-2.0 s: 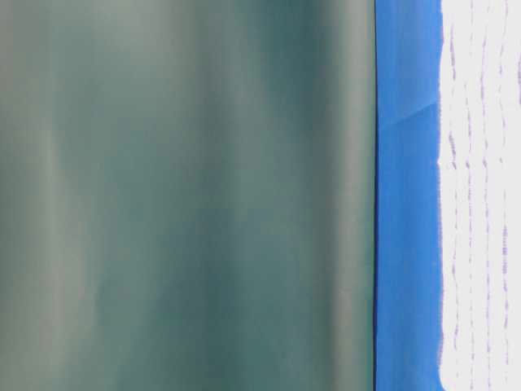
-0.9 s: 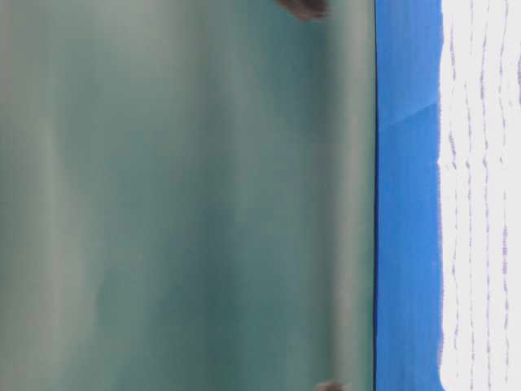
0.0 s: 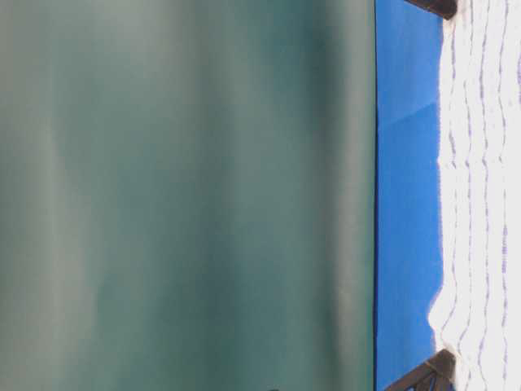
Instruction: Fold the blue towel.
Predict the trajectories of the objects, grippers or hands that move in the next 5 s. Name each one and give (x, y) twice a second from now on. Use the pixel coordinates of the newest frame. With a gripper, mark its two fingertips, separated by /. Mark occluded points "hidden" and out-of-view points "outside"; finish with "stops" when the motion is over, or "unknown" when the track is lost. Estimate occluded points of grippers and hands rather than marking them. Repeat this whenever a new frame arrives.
white towel with blue stripes: (484, 195) (483, 194) (471, 194) (459, 195) (460, 196) (482, 197) (504, 195) (518, 187) stops
robot's left gripper: (431, 373)/(452, 360) (449, 365)/(453, 363) (430, 379)/(434, 377) (400, 376)/(403, 375) outside outside outside outside outside outside outside
robot's right gripper: (442, 20)/(426, 4) (439, 11)/(437, 9) (413, 18)/(412, 17) (390, 15)/(389, 14) outside outside outside outside outside outside outside

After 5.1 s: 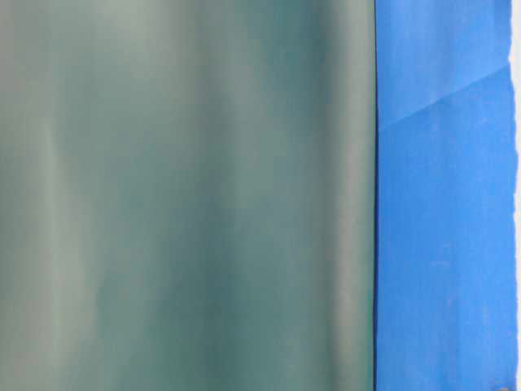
white towel with blue stripes: (518, 187) (499, 191) (480, 195) (454, 199) (444, 199) (423, 185) (423, 117) (418, 52) (435, 81) (453, 146) (459, 168)
robot's left gripper: outside outside outside outside (355, 364)/(356, 367) (336, 234)/(336, 235) (334, 123)/(334, 121) (332, 17)/(332, 12) (371, 46)/(370, 41) (422, 140)/(422, 137) (435, 157)/(436, 148)
robot's right gripper: outside outside outside outside (330, 45)/(329, 45) (293, 117)/(292, 116) (270, 132)/(270, 131) (260, 97)/(259, 96) (290, 139)/(289, 138) (307, 186)/(306, 185) (320, 194)/(319, 193)

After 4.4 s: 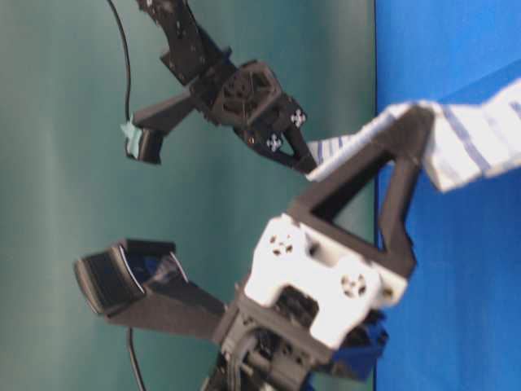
white towel with blue stripes: (452, 143) (458, 164) (463, 185) (466, 194) (466, 194) (466, 194) (466, 194) (466, 194) (466, 194) (463, 193) (461, 193)
robot's left gripper: (418, 128)/(418, 125) (432, 154)/(432, 148) (437, 160)/(439, 144) (369, 233)/(366, 227) (316, 295)/(317, 289) (321, 345)/(323, 342) (313, 319)/(316, 310) (341, 272)/(348, 253) (386, 261)/(395, 241) (402, 242)/(406, 235) (401, 238)/(403, 234)
robot's right gripper: (304, 180)/(304, 179) (320, 195)/(319, 194) (331, 211)/(312, 187) (313, 190)/(296, 168) (315, 125)/(302, 106) (334, 65)/(320, 57) (324, 95)/(313, 79) (350, 154)/(339, 127) (402, 161)/(388, 131) (405, 153)/(400, 143) (404, 151)/(402, 147)

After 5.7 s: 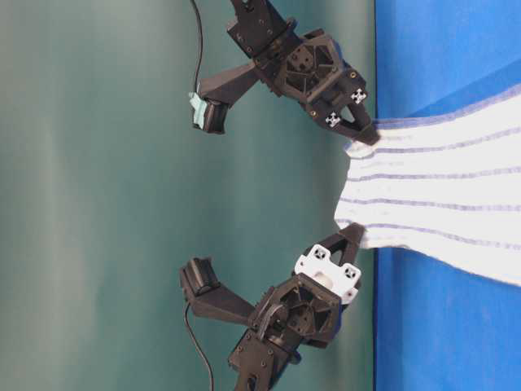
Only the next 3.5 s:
white towel with blue stripes: (441, 186) (451, 183) (464, 179) (480, 172) (486, 172) (489, 178) (491, 184) (493, 187)
robot's left gripper: (351, 231)/(353, 228) (375, 235)/(377, 233) (428, 255)/(432, 256) (468, 262)/(473, 264) (467, 260)/(501, 270) (434, 272)/(480, 294) (326, 358)/outside outside
robot's right gripper: (366, 145)/(365, 142) (384, 134)/(382, 131) (444, 107)/(442, 106) (462, 100)/(459, 100) (491, 90)/(461, 93) (450, 84)/(424, 94) outside/(286, 24) outside

